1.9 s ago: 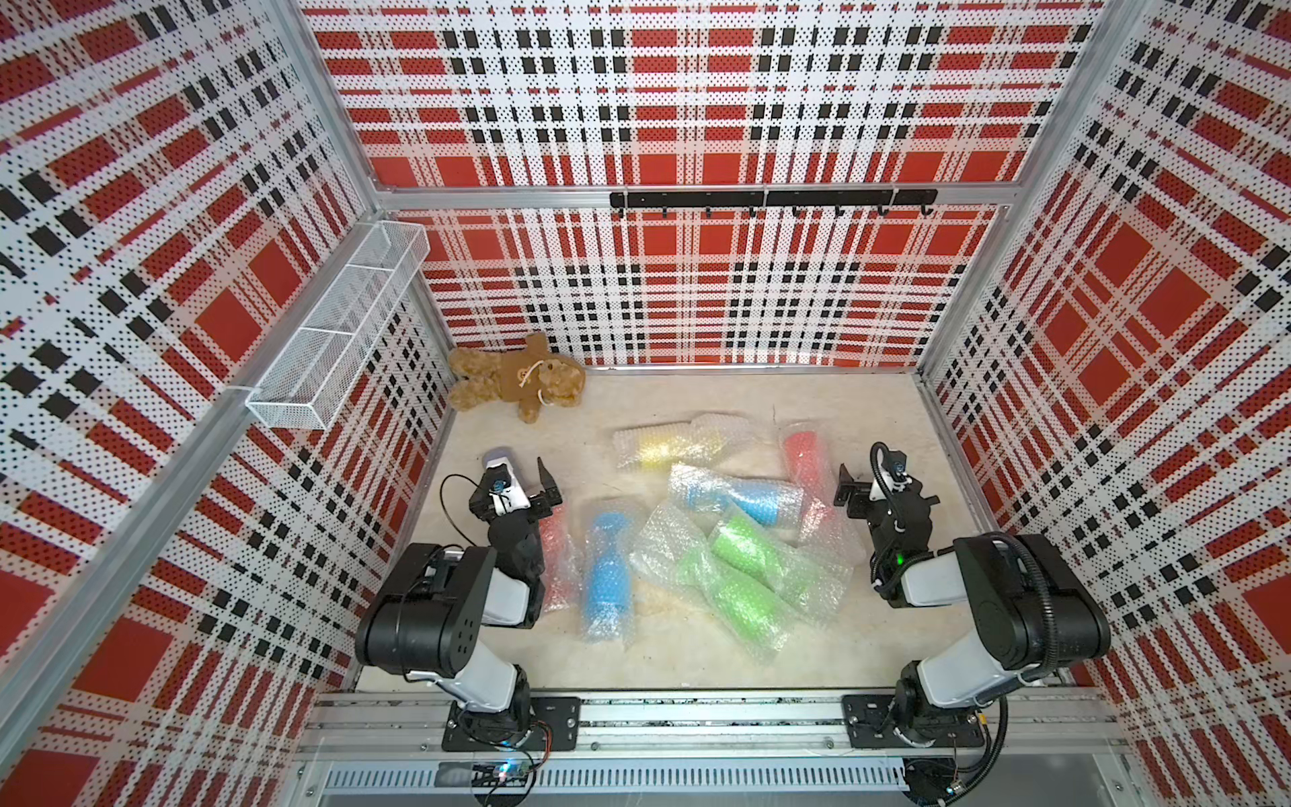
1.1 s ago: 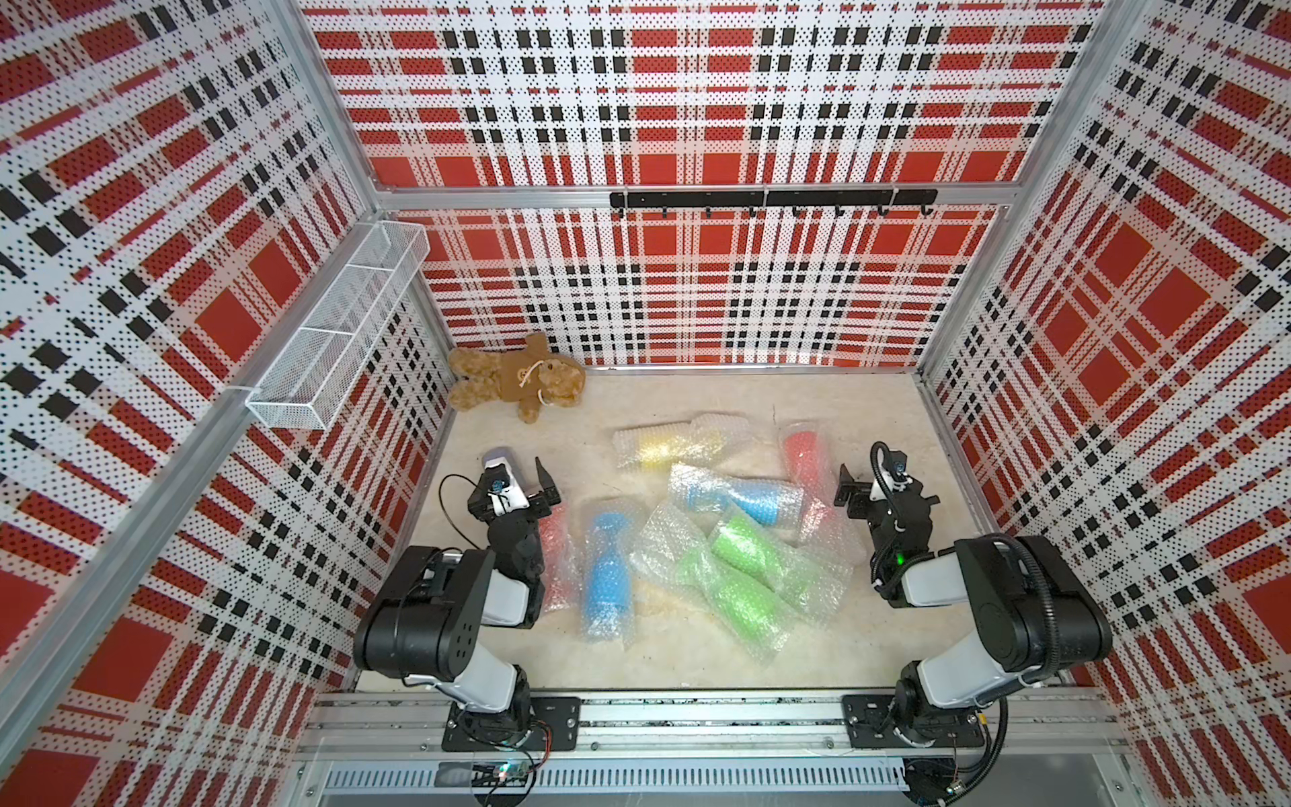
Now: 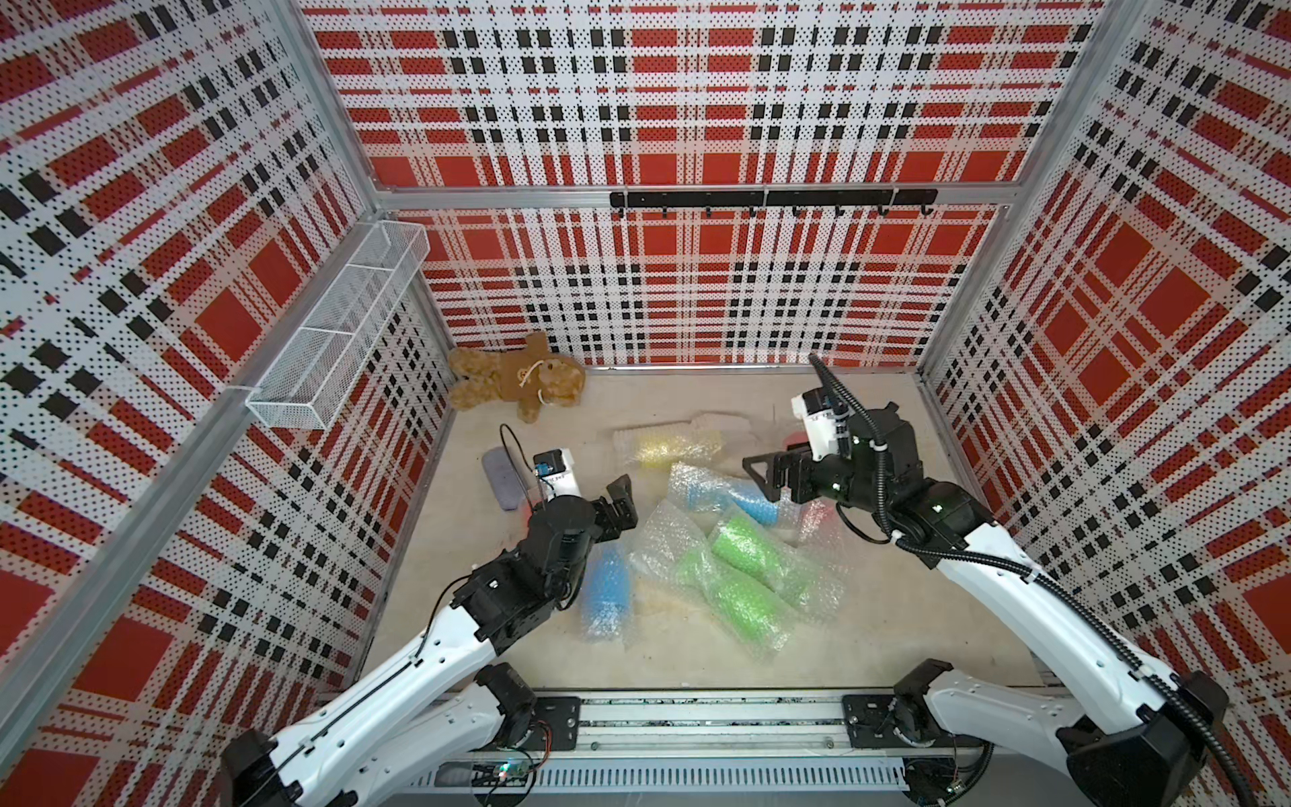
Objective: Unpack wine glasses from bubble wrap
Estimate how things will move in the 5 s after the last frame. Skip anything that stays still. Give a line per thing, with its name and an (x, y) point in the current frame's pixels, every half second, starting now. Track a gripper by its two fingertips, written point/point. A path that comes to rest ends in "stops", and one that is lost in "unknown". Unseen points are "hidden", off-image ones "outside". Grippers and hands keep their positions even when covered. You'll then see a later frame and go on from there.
green wine glass: (730, 591) (730, 591) (729, 590) (708, 551) (700, 557) stops
clear bubble wrap sheet: (714, 577) (714, 577) (711, 576) (704, 535) (694, 541) stops
bubble-wrapped blue wine glass: (736, 496) (736, 496) (736, 495) (750, 472) stops
robot's left gripper: (578, 492)/(630, 480) (562, 505)/(613, 489) (545, 489)/(594, 472) (613, 519)/(656, 509) (644, 537)/(671, 526) (659, 543)/(685, 526) (655, 548)/(681, 530) (648, 554)/(674, 536) (646, 548)/(671, 530) (639, 563)/(660, 547) (668, 556)/(669, 555)
robot's right gripper: (743, 464)/(785, 451) (706, 591)/(740, 554) (708, 605)/(734, 580) (693, 538)/(719, 536) (685, 530)/(711, 532) (697, 532)/(723, 531) (685, 549)/(714, 539) stops

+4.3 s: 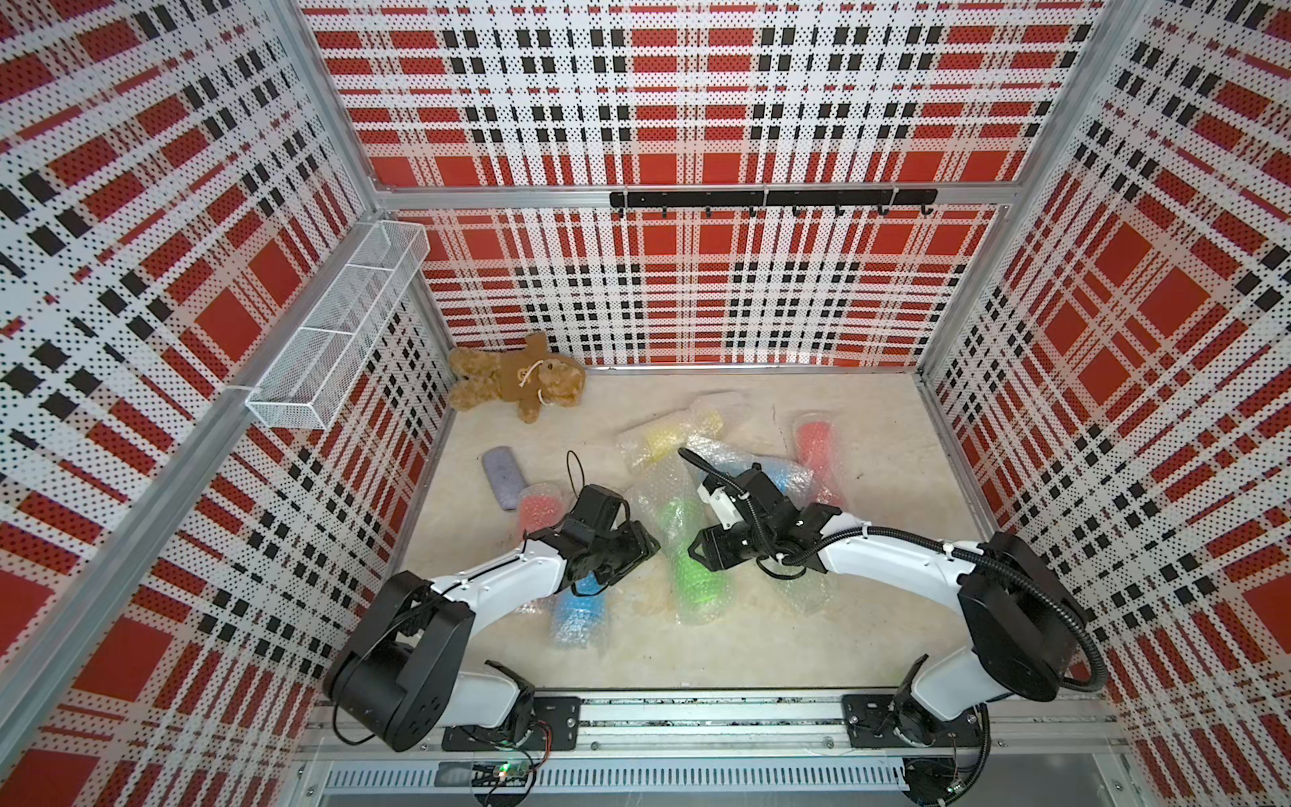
robot's left gripper: (636, 563)/(659, 546) (659, 560)/(671, 552) (669, 552)/(671, 551) (671, 543)/(673, 542) (657, 540)/(659, 539) (643, 548)/(644, 547) (647, 531)/(649, 531) (637, 536)/(638, 535) (618, 538)/(619, 538) (595, 538)/(612, 534) (598, 495)/(633, 495)
robot's right gripper: (692, 552)/(713, 544) (690, 552)/(713, 544) (674, 534)/(703, 526) (681, 530)/(688, 528) (690, 523)/(692, 523) (697, 521)/(718, 518) (670, 527)/(688, 518) (697, 525)/(712, 520) (727, 524)/(744, 522) (736, 492)/(767, 486) (703, 529)/(730, 517)

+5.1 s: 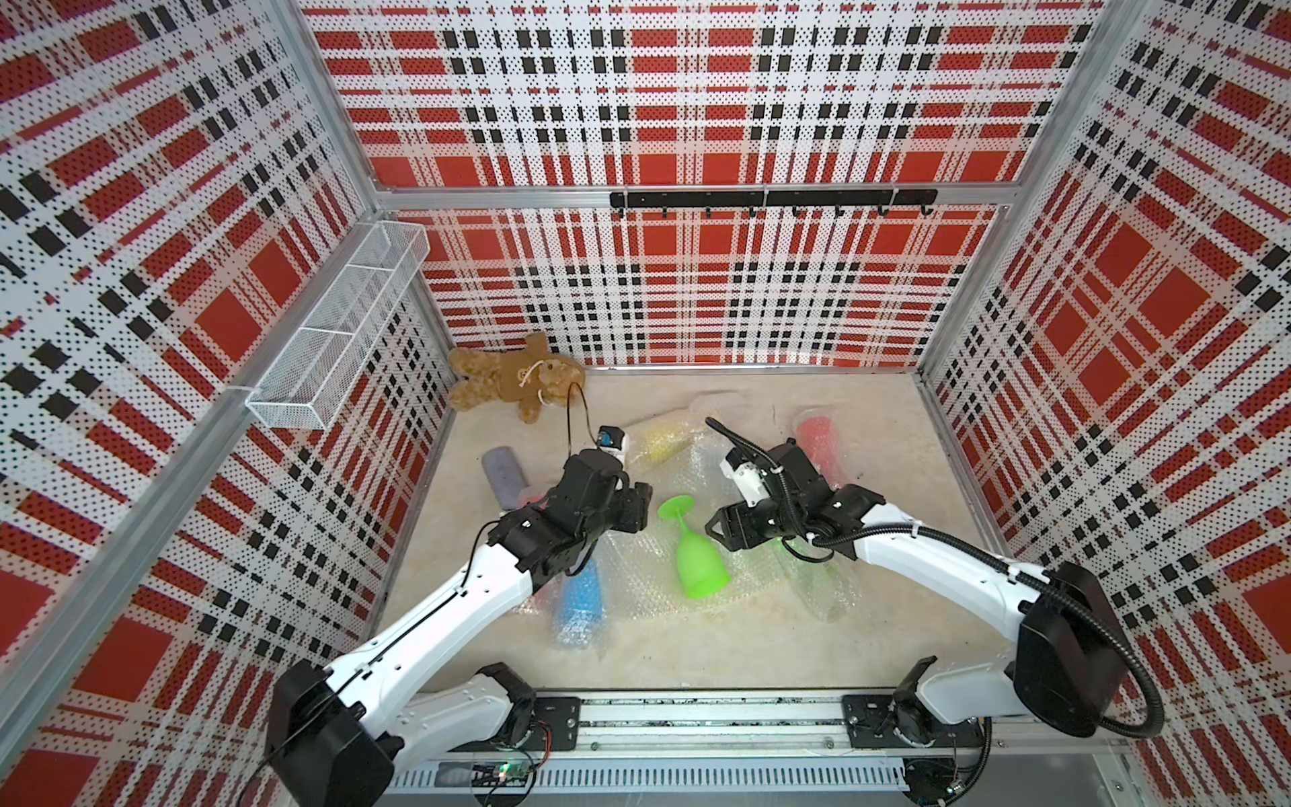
green wine glass: (694, 551) (694, 551) (694, 551) (710, 542) (716, 520) (700, 486) (683, 465) (666, 454) (673, 458) (676, 460) (687, 448)
robot's left gripper: (615, 486)/(650, 491) (664, 471)/(690, 487) (672, 492)/(694, 506) (683, 499)/(687, 502) (683, 479)/(685, 480) (659, 462)/(660, 462) (643, 472)/(643, 472) stops
robot's right gripper: (708, 529)/(735, 518) (735, 501)/(759, 489) (737, 508)/(761, 495) (737, 508)/(761, 495) (749, 485)/(775, 473) (762, 464)/(802, 453) (734, 483)/(766, 457) (684, 486)/(712, 436) (661, 481)/(683, 423) (657, 480)/(677, 429) (661, 470)/(680, 428)

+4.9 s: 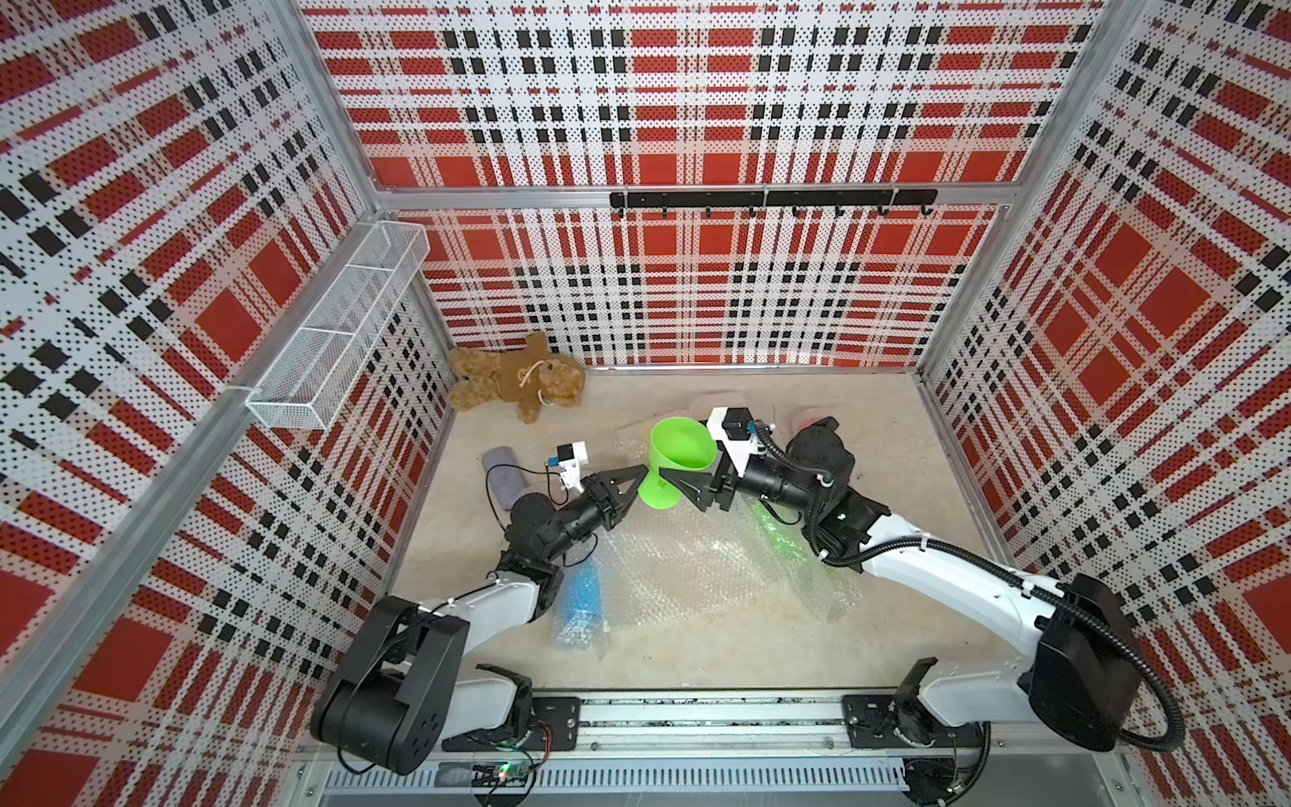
green wine glass: (676, 460) (717, 414) (760, 374) (771, 372) (765, 383) stops
robot's left gripper: (646, 473)/(647, 469) (596, 431)/(606, 421) (599, 450)/(621, 449) (598, 451)/(622, 452) (599, 450)/(621, 451) (597, 449)/(620, 451) (588, 449)/(612, 449) (598, 458)/(622, 459) stops
robot's right gripper: (660, 473)/(679, 429) (698, 426)/(723, 397) (753, 362)/(785, 351) (756, 361)/(785, 357) (750, 370)/(782, 366) (747, 373)/(787, 367) (774, 337)/(817, 332) (772, 488)/(808, 486) (761, 533)/(807, 528) (767, 535)/(802, 533) (778, 481)/(816, 479)

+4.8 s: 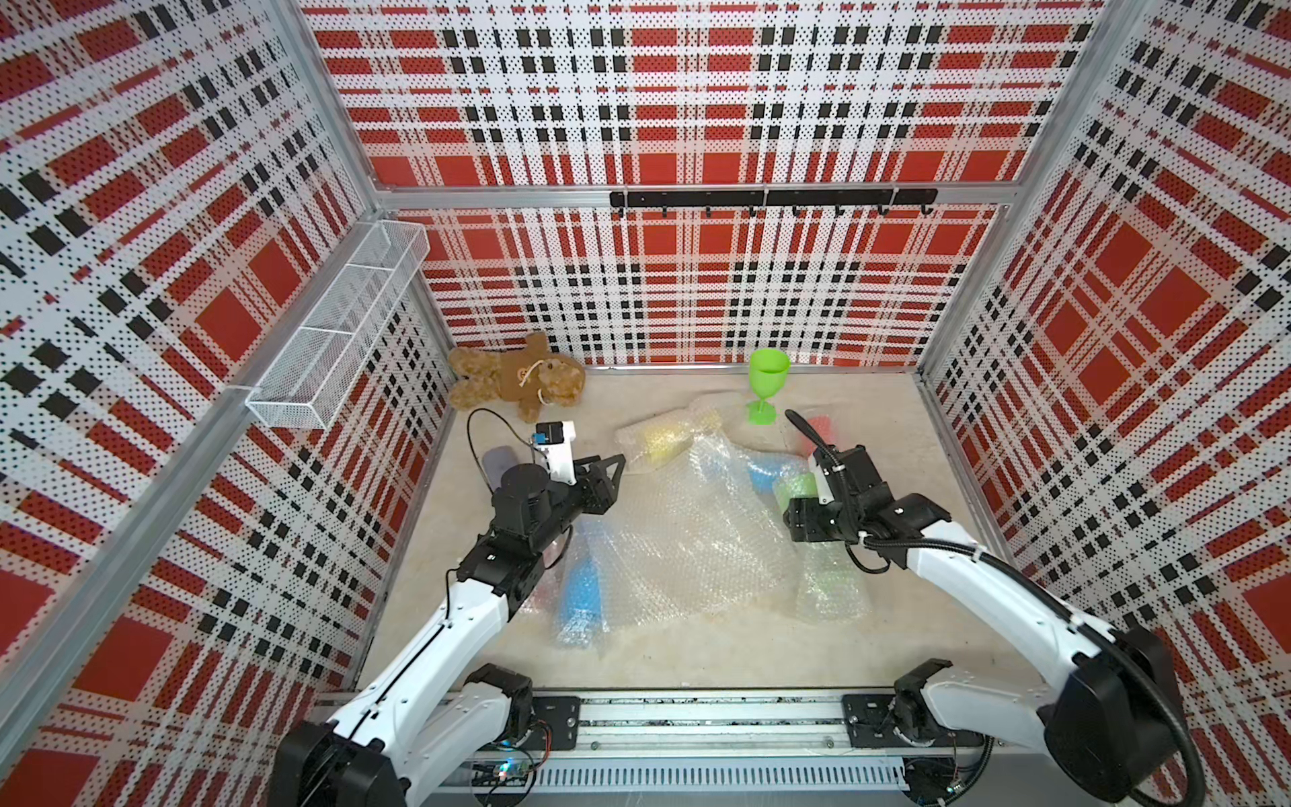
green wine glass: (815, 537) (756, 535) (698, 533) (690, 537) stops
clear bubble wrap sheet: (819, 545) (761, 542) (704, 539) (696, 541) stops
robot's left gripper: (601, 459)/(625, 460) (601, 461)/(625, 461) (602, 464)/(626, 464) (600, 464)/(624, 464) (599, 462)/(623, 461) (620, 467)/(643, 469) (663, 500)/(684, 502) (664, 545)/(688, 546) (662, 551)/(683, 549) (679, 552)/(680, 552) (679, 553)/(681, 553)
robot's right gripper: (787, 517)/(826, 516) (692, 495)/(725, 491) (666, 516)/(706, 515) (674, 520)/(714, 504) (683, 543)/(707, 528) (706, 533)/(711, 530) (702, 530)/(704, 530) (697, 526)/(699, 526) (696, 534)/(697, 533) (690, 533)/(701, 531) (703, 524)/(704, 523)

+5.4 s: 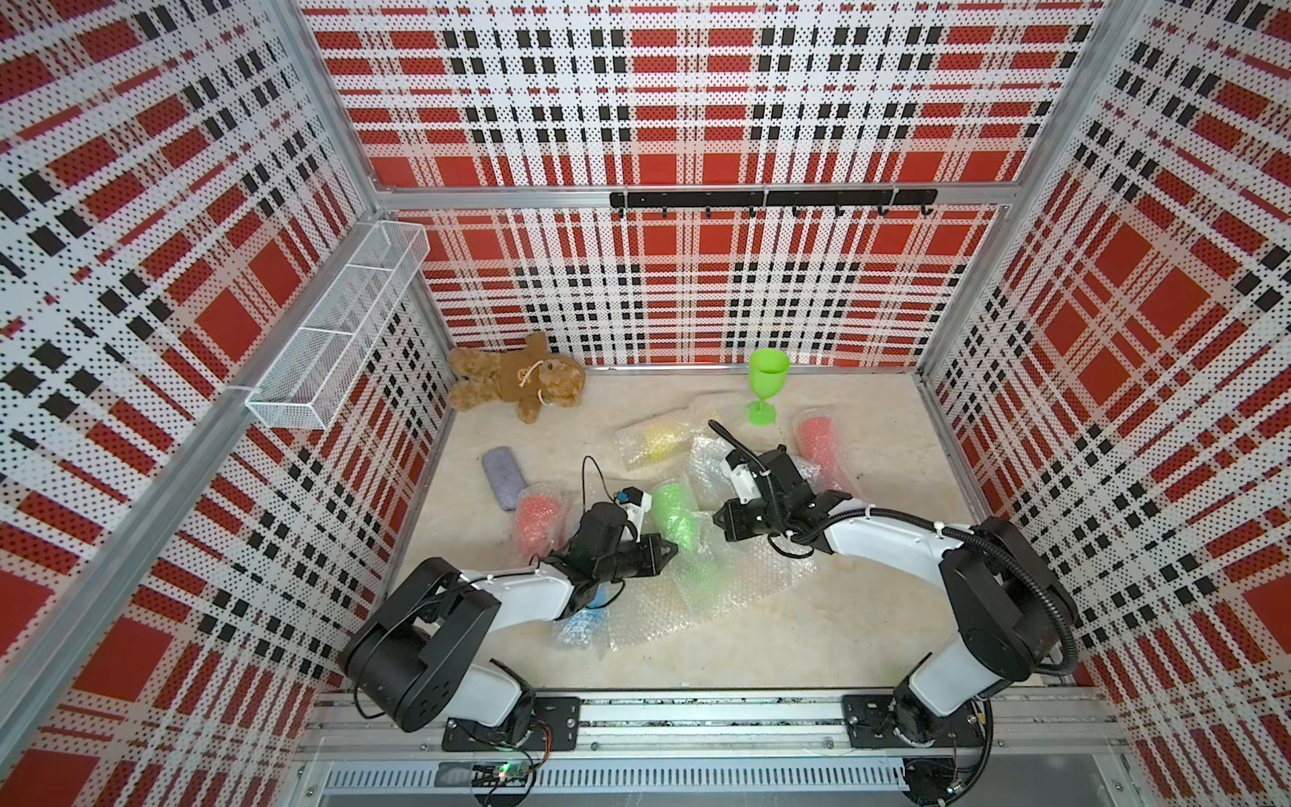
green wine glass: (686, 535) (686, 531) (684, 530) (682, 529) (678, 533) (673, 539) (670, 543) (670, 543) (670, 543) (665, 544) (660, 545)
clear bubble wrap sheet: (692, 543) (694, 541) (698, 540) (701, 539) (701, 548) (699, 560) (696, 570) (689, 571) (681, 571) stops
robot's left gripper: (673, 549)/(675, 549) (668, 546)/(669, 546) (660, 546)/(661, 546) (645, 544)/(661, 539) (615, 501)/(634, 495) (672, 548)/(681, 548) (646, 569)/(655, 567) (638, 560)/(651, 558) (626, 493)/(646, 491) (602, 487)/(624, 486) (600, 486)/(621, 484)
robot's right gripper: (717, 518)/(718, 518) (725, 518)/(727, 518) (740, 517)/(741, 517) (744, 516)/(746, 516) (730, 515)/(732, 515) (733, 519)/(734, 520) (750, 536)/(754, 537) (758, 524)/(788, 530) (726, 467)/(761, 459) (697, 518)/(729, 510) (725, 545)/(771, 537)

